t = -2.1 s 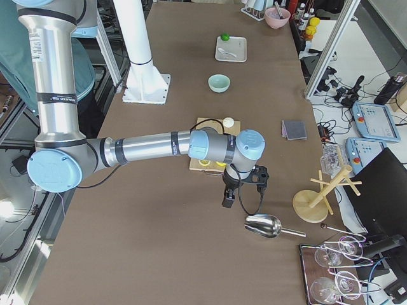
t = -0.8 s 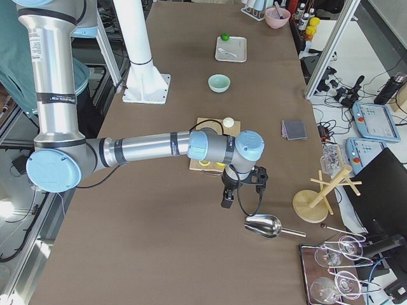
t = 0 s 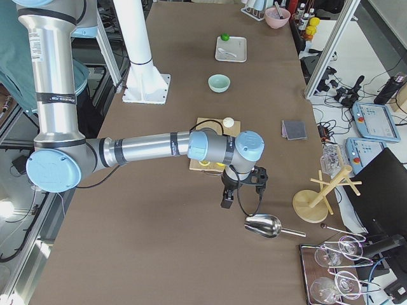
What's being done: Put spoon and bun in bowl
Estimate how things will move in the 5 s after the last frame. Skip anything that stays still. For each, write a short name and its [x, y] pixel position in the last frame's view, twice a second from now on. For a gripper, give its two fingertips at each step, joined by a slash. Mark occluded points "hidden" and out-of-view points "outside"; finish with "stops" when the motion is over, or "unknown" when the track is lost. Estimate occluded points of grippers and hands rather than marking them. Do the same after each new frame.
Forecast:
robot's left gripper: outside outside outside [240, 1]/[237, 6] [240, 17]/[236, 21] [235, 36]/[229, 40] [235, 44]/[229, 48] [234, 49]/[228, 54] [233, 51]/[228, 56] [232, 53]/[229, 56] [230, 54]/[228, 56]
robot's right gripper: [226, 184]/[223, 205] [226, 183]/[223, 204] [232, 175]/[232, 196] [238, 164]/[241, 185] [237, 160]/[241, 180] [235, 157]/[239, 176] [233, 152]/[239, 170] [233, 150]/[238, 169] [232, 150]/[237, 168] [229, 148]/[235, 166] [229, 142]/[235, 159]

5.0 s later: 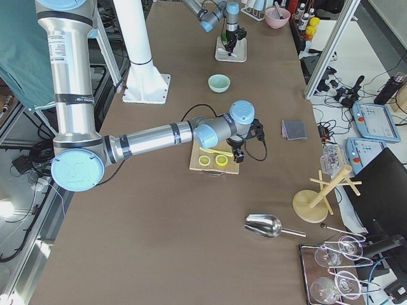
white spoon: [227, 52] [233, 45] [238, 38] [240, 37] [238, 43] [236, 48] [232, 57] hidden hidden hidden [223, 85]
white bun: hidden hidden [228, 122] [228, 122] [228, 121] [228, 121] [231, 113] [234, 105] [235, 99] [234, 93] [233, 87]
robot's left gripper: [230, 54]/[228, 56] [233, 50]/[232, 50] [243, 39]/[242, 40] [247, 36]/[246, 37] [246, 43]/[245, 43] [241, 50]/[241, 51] [238, 58]/[237, 59] [234, 74]/[233, 75] [228, 81]/[228, 82] [227, 80]/[226, 81] [239, 63]/[235, 68]
robot's right gripper: [229, 142]/[235, 160] [229, 131]/[235, 148] [230, 111]/[233, 126] [229, 110]/[231, 122] [228, 113]/[230, 125] [229, 118]/[229, 123] [232, 112]/[233, 114] [236, 103]/[236, 104] [237, 98]/[237, 100] [237, 97]/[237, 99] [235, 87]/[235, 89]

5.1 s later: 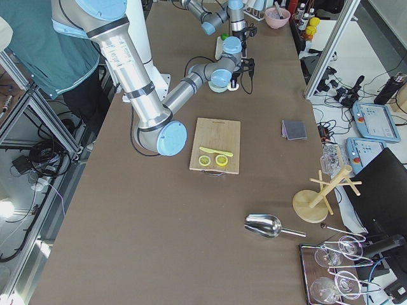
white bun: [233, 86] [228, 77] [224, 74] [221, 74] [221, 81] stops
robot's left gripper: [244, 57]/[240, 62] [258, 35]/[255, 42] [258, 25]/[256, 32] [252, 13]/[250, 21] [251, 4]/[248, 12] outside/[247, 3] outside outside outside stops
robot's right gripper: [234, 84]/[234, 86] [230, 75]/[230, 76] [224, 72]/[224, 74] [221, 73]/[221, 75] [225, 74]/[226, 83] [241, 89]/[242, 104] [251, 123]/[253, 139] [233, 166]/[234, 186] [220, 182]/[219, 204] stops

